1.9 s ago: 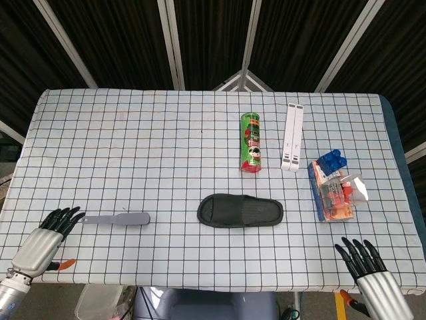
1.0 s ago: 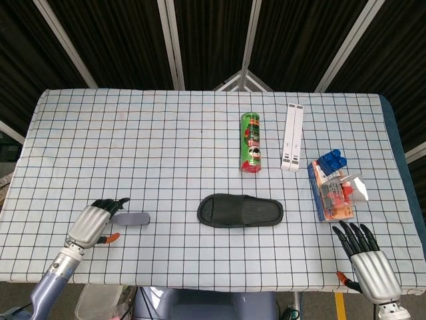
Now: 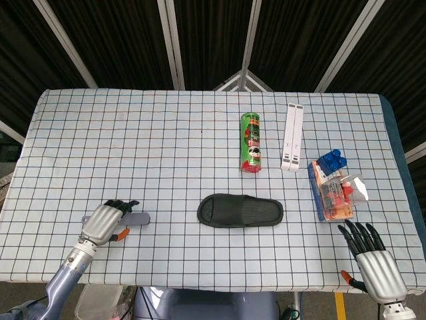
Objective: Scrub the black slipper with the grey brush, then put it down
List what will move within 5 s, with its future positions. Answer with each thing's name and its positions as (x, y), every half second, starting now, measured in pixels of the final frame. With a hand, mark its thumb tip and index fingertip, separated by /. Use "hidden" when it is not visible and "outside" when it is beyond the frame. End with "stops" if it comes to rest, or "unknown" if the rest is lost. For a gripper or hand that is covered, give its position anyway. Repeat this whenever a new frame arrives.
grey brush: (116, 219) (116, 220) (116, 221) (116, 220) (116, 221) (114, 211) (131, 197) (153, 191) (177, 189) (188, 190) (206, 195)
left robot hand: (129, 229)/(140, 203) (130, 229)/(140, 205) (130, 227)/(140, 205) (132, 226)/(139, 208) (132, 225)/(138, 212) (131, 216)/(134, 207) (148, 202)/(150, 194) (169, 197)/(171, 189) (192, 197)/(195, 189) (203, 199)/(206, 191) (219, 204)/(222, 197)
right robot hand: (341, 271)/(338, 225) (343, 271)/(341, 225) (346, 271)/(344, 225) (346, 271)/(344, 225) (345, 271)/(343, 225) (339, 271)/(336, 226) (305, 260)/(291, 227) (262, 258)/(240, 233) (239, 247)/(220, 229) (244, 242)/(224, 222) (244, 246)/(224, 225)

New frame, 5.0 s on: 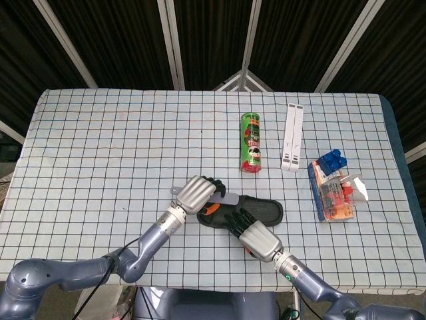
grey brush: (206, 195) (207, 196) (194, 196) (197, 195) (214, 196) (208, 202) (193, 202) (192, 199) (182, 198) (143, 209) (118, 218)
black slipper: (240, 211) (240, 212) (239, 214) (238, 215) (237, 215) (236, 217) stops
left robot hand: (219, 204)/(222, 197) (220, 205)/(223, 198) (207, 203)/(211, 197) (211, 202)/(214, 195) (226, 201)/(228, 195) (221, 207)/(222, 202) (207, 208)/(208, 203) (205, 204)/(205, 199) (194, 204)/(195, 200) (155, 217)/(158, 212) (129, 229)/(138, 218)
right robot hand: (244, 246)/(224, 225) (244, 247)/(223, 226) (243, 248)/(223, 226) (241, 248)/(221, 227) (242, 249)/(221, 228) (240, 250)/(220, 230) (239, 252)/(219, 231) (239, 252)/(219, 231) (252, 241)/(233, 216) (282, 225)/(266, 194) (296, 222)/(283, 194)

